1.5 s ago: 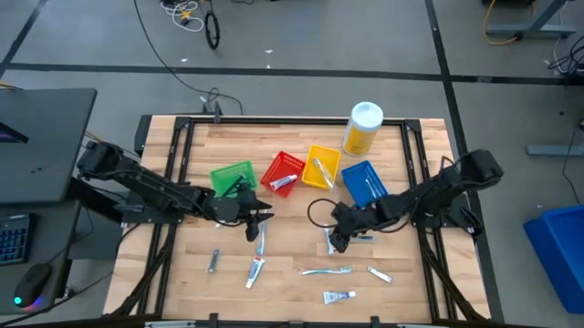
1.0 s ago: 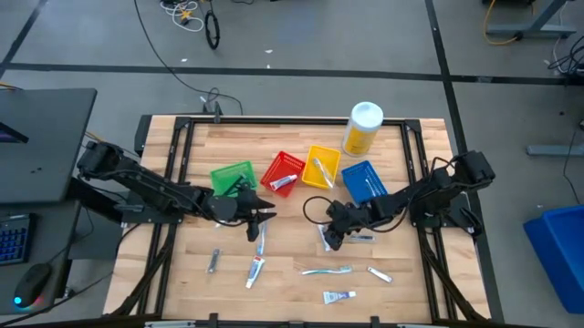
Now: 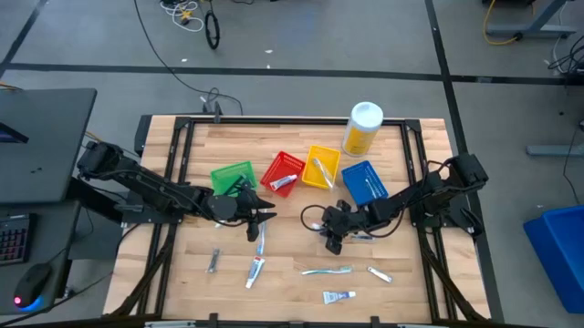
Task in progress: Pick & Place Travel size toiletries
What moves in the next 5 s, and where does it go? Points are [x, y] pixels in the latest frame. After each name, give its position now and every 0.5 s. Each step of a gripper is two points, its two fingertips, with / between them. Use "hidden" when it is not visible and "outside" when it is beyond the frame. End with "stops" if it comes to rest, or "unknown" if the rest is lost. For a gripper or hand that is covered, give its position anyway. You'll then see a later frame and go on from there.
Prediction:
white toothpaste tube: [324, 230] [313, 227] [302, 225] [291, 216] [284, 210] [283, 205] [278, 190] [281, 173] stops
robot's left gripper: [275, 206]/[277, 214] [275, 206]/[277, 214] [279, 205]/[280, 213] [280, 205]/[281, 213] [280, 204]/[281, 211] [280, 203]/[281, 208] [274, 186]/[276, 190] [280, 164]/[283, 167] [282, 168]/[286, 173] [284, 165]/[289, 171] [282, 182]/[284, 187]
robot's right gripper: [321, 233]/[323, 227] [314, 230]/[315, 227] [295, 228]/[295, 224] [287, 214]/[286, 210] [284, 213]/[283, 209] [283, 212]/[283, 206] [299, 202]/[301, 189] [305, 197]/[308, 184] [305, 196]/[307, 185] [312, 231]/[310, 219] [329, 279]/[326, 265]

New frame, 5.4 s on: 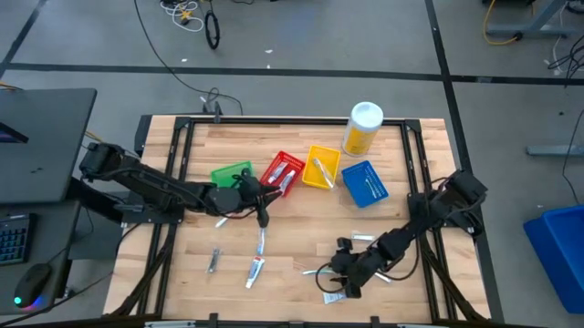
wrapped green and white toothbrush: [327, 271] [327, 270] [325, 231] [332, 176] [328, 174] [328, 171] [330, 171] [326, 174] stops
robot's right gripper: [330, 278]/[329, 266] [328, 271]/[328, 268] [325, 231]/[326, 229] [327, 177]/[328, 176] [328, 175]/[329, 174] [323, 168]/[327, 166] [338, 174]/[343, 171] [348, 173]/[351, 170] [343, 180]/[346, 177] [332, 177]/[335, 174] [344, 194]/[346, 191]

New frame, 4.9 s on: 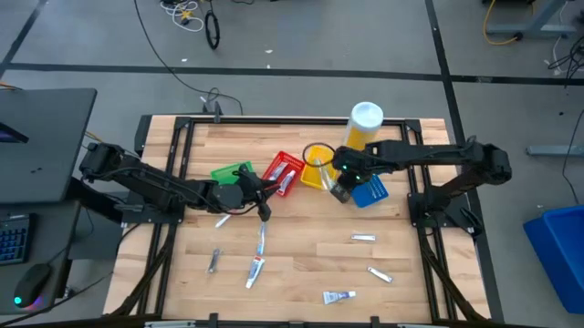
robot's right gripper: [340, 185]/[343, 182] [365, 235]/[366, 230] [371, 245]/[372, 234] [370, 242]/[370, 235] [359, 238]/[359, 235] [360, 186]/[363, 183] [369, 186]/[372, 183] [365, 188]/[371, 183] [362, 187]/[367, 181] [368, 231]/[369, 225] [374, 264]/[375, 255]

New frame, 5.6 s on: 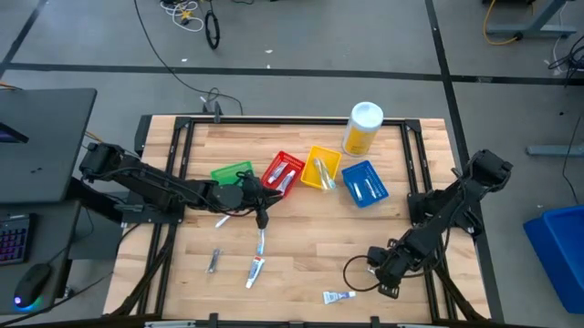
robot's left gripper: [281, 193]/[283, 197] [281, 193]/[282, 197] [280, 193]/[282, 198] [280, 205]/[281, 209] [261, 214]/[263, 220] [260, 211]/[264, 219] [266, 213]/[269, 220] [267, 212]/[270, 220] [262, 213]/[264, 222] [241, 222]/[244, 228] [254, 225]/[256, 229]
robot's right gripper: [383, 283]/[386, 273] [383, 278]/[384, 269] [382, 273]/[383, 269] [382, 272]/[383, 269] [382, 272]/[383, 269] [380, 272]/[381, 268] [371, 215]/[373, 212] [371, 189]/[374, 186] [367, 191]/[371, 187] [367, 190]/[373, 184] [362, 189]/[367, 183]

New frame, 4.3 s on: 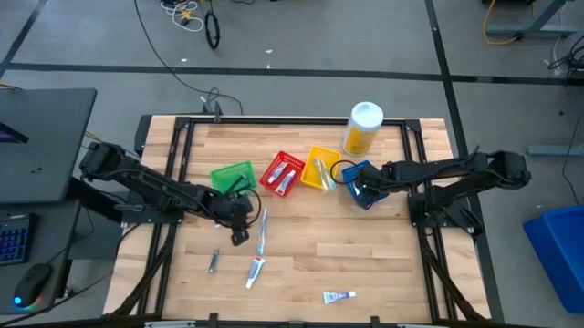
wrapped blue and white toothbrush: [263, 231] [263, 231] [263, 231] [263, 231] [269, 231] [279, 223] [300, 187] [309, 173] [314, 170] stops
robot's left gripper: [248, 219]/[250, 227] [255, 222]/[258, 226] [259, 224]/[263, 229] [261, 224]/[266, 231] [265, 224]/[266, 225] [283, 224]/[283, 224] [300, 180]/[300, 180] [313, 168]/[314, 168] [314, 165]/[315, 165] [314, 162]/[318, 163] [319, 156]/[322, 159]
robot's right gripper: [367, 190]/[372, 184] [365, 190]/[371, 183] [361, 188]/[366, 183] [360, 189]/[365, 183] [359, 188]/[364, 183] [359, 189]/[364, 184] [355, 178]/[359, 172] [355, 163]/[360, 157] [352, 161]/[356, 155] stops

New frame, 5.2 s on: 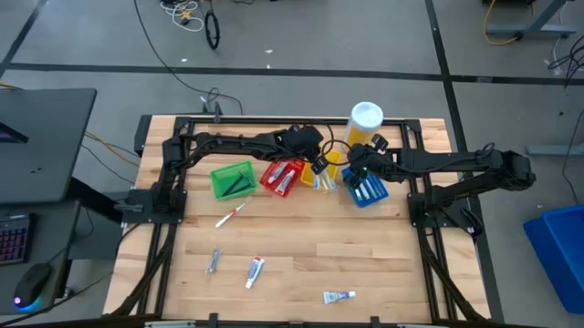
white and blue toothpaste tube: [339, 296] [339, 296] [339, 296] [339, 296] [339, 296] [339, 296] [338, 296] [337, 295] [336, 294] [330, 282] [313, 235]
robot's left gripper: [318, 146]/[319, 148] [316, 158]/[316, 158] [317, 167]/[317, 167] [303, 150]/[303, 151] [279, 169]/[279, 169] [277, 187]/[277, 188] [276, 189]/[276, 189] [277, 188]/[277, 189] [277, 190]/[277, 191] [277, 189]/[277, 190] [267, 182]/[268, 183]
robot's right gripper: [349, 160]/[354, 153] [347, 159]/[352, 152] [347, 158]/[351, 152] [341, 168]/[345, 161] [330, 208]/[331, 200] [337, 279]/[333, 269] [347, 301]/[344, 288] [343, 295]/[341, 284] [342, 293]/[340, 287] [340, 288]/[339, 282] [311, 222]/[312, 216]

